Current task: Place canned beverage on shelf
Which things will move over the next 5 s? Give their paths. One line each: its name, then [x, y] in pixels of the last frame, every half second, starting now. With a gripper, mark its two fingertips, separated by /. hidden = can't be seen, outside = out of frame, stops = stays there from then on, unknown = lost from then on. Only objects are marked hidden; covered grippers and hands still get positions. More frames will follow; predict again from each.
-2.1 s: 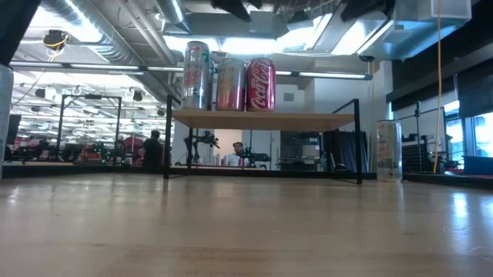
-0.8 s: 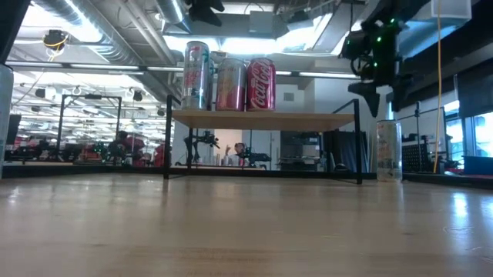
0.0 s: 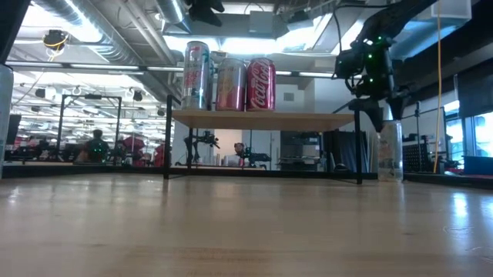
robot's right gripper: [379, 133]/[394, 127] [381, 118]/[387, 115] [384, 117]/[389, 114] [379, 119]/[395, 115] [373, 117]/[392, 114] [369, 92]/[387, 90] [367, 98]/[393, 98] [370, 106]/[393, 104] [377, 126]/[399, 121] [380, 132]/[398, 128] [386, 127]/[401, 124]

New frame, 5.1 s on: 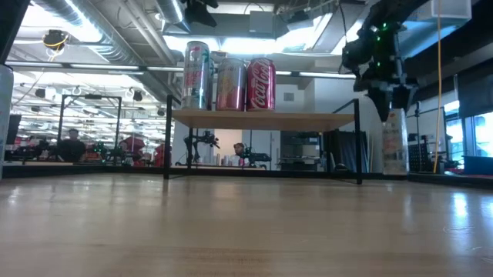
white Celsius can: [394, 142] [387, 120] [376, 106] [365, 114] [355, 126] [344, 138] [342, 138] [340, 138] stops
robot's left gripper: [217, 25]/[217, 7] [215, 25]/[220, 6] [215, 9]/outside outside [186, 4]/outside [191, 2]/outside [191, 1]/outside [190, 1]/outside [190, 2]/outside [191, 1]/outside [193, 2]/outside
robot's right gripper: [386, 121]/[400, 119] [382, 97]/[394, 97] [378, 78]/[383, 83] [353, 81]/[353, 88] [349, 104]/[349, 108] [343, 106]/[343, 110] [340, 106]/[341, 111] [333, 107]/[334, 111] [334, 115]/[333, 121] [342, 67]/[339, 81] [376, 49]/[371, 81]

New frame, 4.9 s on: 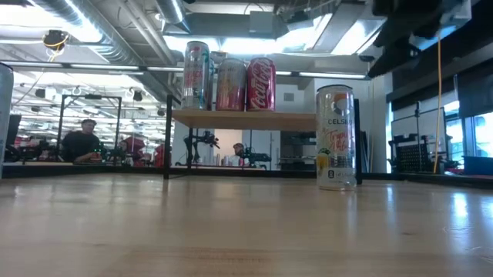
white Celsius can: [336, 138] [336, 138] [335, 138] [331, 127] [324, 83] [311, 54] [290, 83] stops
robot's left gripper: [193, 2]/outside outside outside outside outside outside outside [205, 2]/outside outside [103, 6]/outside [29, 54]/[36, 40]
robot's right gripper: [373, 47]/[369, 76] [372, 90]/[365, 110] [345, 109]/[339, 121] [332, 121]/[329, 128] [322, 68]/[320, 76] [309, 41]/[313, 47] [287, 73]/[293, 79] [286, 70]/[296, 80] [329, 30]/[338, 44] [348, 23]/[349, 51] [342, 12]/[339, 44]

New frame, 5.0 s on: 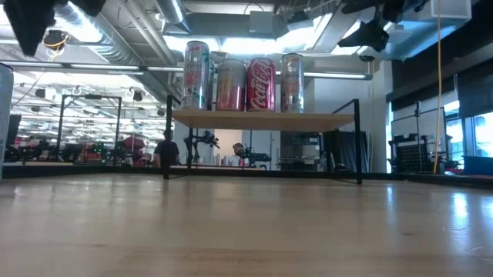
white Celsius can: [2, 121] hidden hidden [5, 106] [126, 36] [230, 10] [275, 5] [272, 13] [277, 41] [264, 98] [259, 119]
robot's left gripper: [29, 54]/[36, 40] [22, 71]/[7, 59] outside outside [96, 14]/outside outside outside outside [263, 9]/outside [260, 74]/[251, 60] [261, 95]/[251, 83]
robot's right gripper: [342, 12]/[339, 44] [334, 20]/[333, 52] [324, 29]/[325, 62] [325, 28]/[326, 62] outside/[340, 30] outside [298, 7]/[298, 8] [293, 22]/[293, 22] [374, 55]/[374, 55] [385, 83]/[385, 83] [374, 74]/[374, 74]

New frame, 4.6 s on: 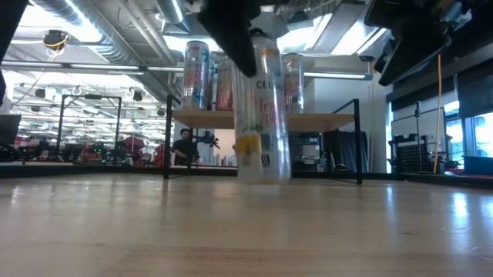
white Celsius can: [260, 111] [259, 120] [257, 123] [256, 124] [255, 124] [253, 125] [265, 111] [280, 95] [296, 78] stops
robot's left gripper: [262, 84]/[253, 70] [261, 95]/[251, 83] [272, 67]/[259, 49] [206, 3]/outside [144, 31]/outside [142, 38]/outside [153, 7]/outside [161, 6]/outside [163, 6]/outside [162, 7]/outside [170, 1]/outside
robot's right gripper: [383, 82]/[383, 82] [373, 73]/[373, 73] [365, 70]/[363, 76] [310, 27]/[311, 69] [271, 89]/[279, 113] [232, 111]/[254, 123] [267, 33]/[279, 47] [289, 57]/[300, 64] [283, 75]/[294, 81] [277, 75]/[297, 84] outside/[314, 26]

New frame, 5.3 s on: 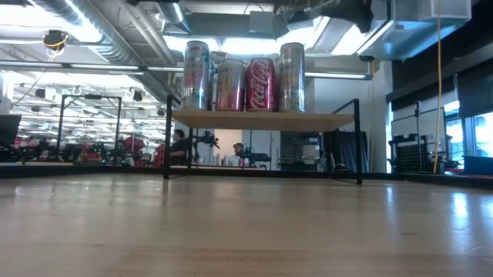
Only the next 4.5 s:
robot's left gripper: [181, 0]/outside [157, 4]/outside [163, 19]/outside [159, 59]/[145, 40] [133, 58]/[109, 34] [124, 58]/[97, 30] [124, 64]/[98, 38] stops
robot's right gripper: outside/[318, 12] [330, 4]/[330, 12] [360, 29]/[359, 30] [378, 36]/[377, 37] [404, 39]/[403, 40] [403, 56]/[403, 57] [395, 72]/[395, 73] stops

